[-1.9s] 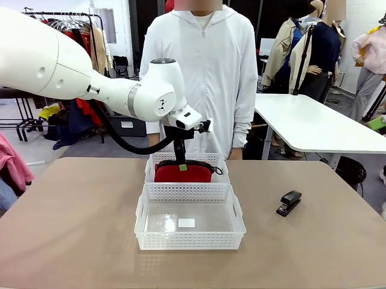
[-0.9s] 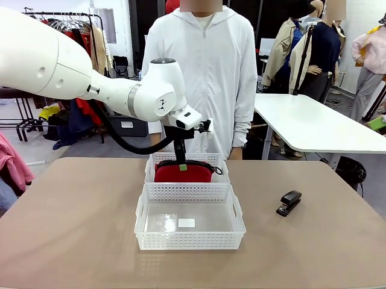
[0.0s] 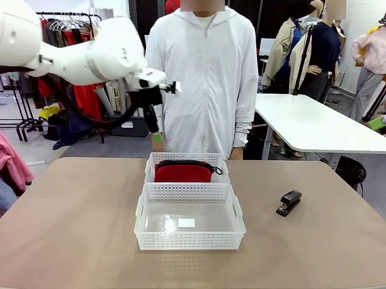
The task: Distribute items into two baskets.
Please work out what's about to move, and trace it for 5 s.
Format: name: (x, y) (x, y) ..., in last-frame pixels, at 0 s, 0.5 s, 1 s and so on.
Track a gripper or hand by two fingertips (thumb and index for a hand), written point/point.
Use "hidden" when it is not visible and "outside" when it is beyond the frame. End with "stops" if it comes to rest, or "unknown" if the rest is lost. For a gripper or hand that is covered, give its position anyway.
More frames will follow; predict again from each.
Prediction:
hand on the left: (163, 160)/(159, 167) (163, 160)/(159, 167) (162, 160)/(158, 167) (162, 160)/(158, 167) (161, 160)/(157, 167) (159, 160)/(155, 167) (155, 160)/(152, 167) (149, 160)/(145, 168) (144, 161)/(141, 169) stops
hand on the right: (229, 165)/(233, 174) (230, 165)/(233, 174) (230, 165)/(234, 174) (230, 150)/(231, 158) (229, 135)/(227, 143) (235, 133)/(237, 141) (252, 150)/(269, 160) (258, 161)/(281, 173) (254, 161)/(277, 172) (255, 161)/(278, 172) (256, 160)/(280, 171)
robot's left gripper: (161, 140)/(159, 129) (137, 122)/(130, 115) (111, 130)/(99, 127) (89, 128)/(75, 132) (71, 137)/(61, 143) (50, 148)/(45, 155) stops

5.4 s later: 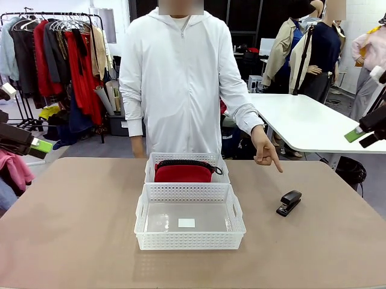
robot's right gripper: (359, 145)/(346, 138) (352, 159)/(330, 151) (334, 167)/(307, 154) (325, 175)/(297, 161) (321, 185)/(293, 170) (318, 193)/(291, 178) (312, 197)/(286, 184) (308, 200)/(283, 187) (308, 204)/(284, 191) (304, 210)/(280, 196) (304, 211)/(280, 197)

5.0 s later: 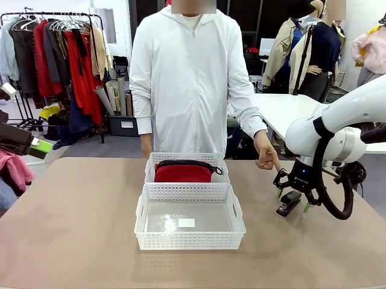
black stapler: (289, 203) (289, 203) (289, 203) (291, 204) (291, 204) (294, 198) (302, 184) (310, 170) (317, 157) (321, 151) (322, 151)
hand on the left: (152, 160)/(148, 168) (152, 160)/(148, 168) (152, 160)/(148, 168) (153, 160)/(149, 169) (153, 161)/(150, 169) (153, 161)/(149, 169) (152, 161)/(149, 169) (152, 161)/(148, 169) (152, 161)/(148, 169) (164, 144)/(164, 149) (184, 116)/(190, 117)
hand on the right: (261, 165)/(282, 176) (259, 164)/(281, 176) (259, 163)/(279, 176) (236, 161)/(245, 172) (225, 162)/(228, 172) stops
robot's right gripper: (304, 211)/(280, 197) (304, 211)/(280, 197) (302, 212)/(281, 200) (295, 210)/(286, 205) (295, 210)/(286, 205) (297, 207)/(286, 203) (305, 186)/(293, 185) (315, 176)/(305, 178) (321, 160)/(313, 163) (325, 156)/(318, 159) (325, 156)/(318, 159)

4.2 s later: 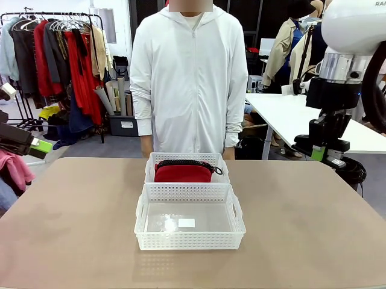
black stapler: (320, 151) (321, 151) (322, 151) (323, 151) (322, 151) (310, 155) (291, 160) (268, 166) (243, 173) (221, 183) (207, 189)
hand on the left: (152, 161)/(148, 169) (172, 133)/(174, 136) (193, 105)/(200, 103) (185, 158)/(178, 176) (181, 161)/(173, 178) (181, 161)/(173, 178) (182, 162)/(175, 179) (184, 163)/(176, 180) (184, 162)/(176, 180) (184, 161)/(176, 178) (182, 155)/(176, 168)
robot's right gripper: (324, 156)/(316, 159) (325, 156)/(318, 159) (325, 156)/(318, 159) (325, 156)/(318, 159) (325, 156)/(318, 159) (315, 159)/(308, 163) (296, 163)/(290, 168) (274, 168)/(270, 174) (248, 174)/(245, 181) (226, 186)/(226, 194) (212, 189)/(212, 197)

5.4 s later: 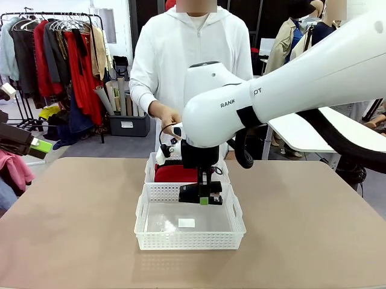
black stapler: (200, 194) (198, 208) (198, 215) (198, 215) (196, 215) (195, 220) stops
hand on the left: (180, 137)/(186, 135) (167, 155)/(162, 164) (156, 160)/(152, 169) stops
robot's right gripper: (205, 195)/(204, 203) (202, 210)/(202, 217) (202, 216)/(202, 224) (201, 217)/(201, 224) (200, 217)/(200, 225) (199, 215)/(199, 227) (198, 207)/(198, 226) (199, 196)/(198, 216) stops

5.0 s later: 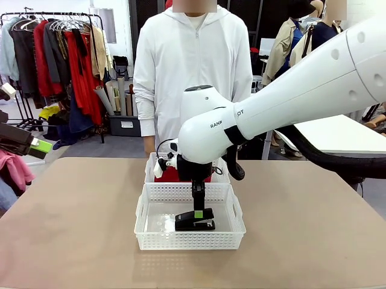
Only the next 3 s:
hand on the left: (155, 161)/(151, 170) (156, 161)/(153, 169) (157, 161)/(154, 169) (165, 158)/(162, 167) (171, 156)/(167, 165) (176, 154)/(173, 163) outside
hand on the right: (225, 166)/(229, 175) (225, 166)/(228, 175) (224, 165)/(228, 174) (189, 145)/(188, 154) (171, 133)/(170, 140) (175, 138)/(173, 143) (208, 156)/(210, 163)
robot's right gripper: (199, 197)/(199, 216) (199, 197)/(199, 216) (216, 169)/(210, 184) (261, 150)/(247, 151) (290, 141)/(277, 132) (315, 150)/(307, 139) (325, 154)/(321, 145)

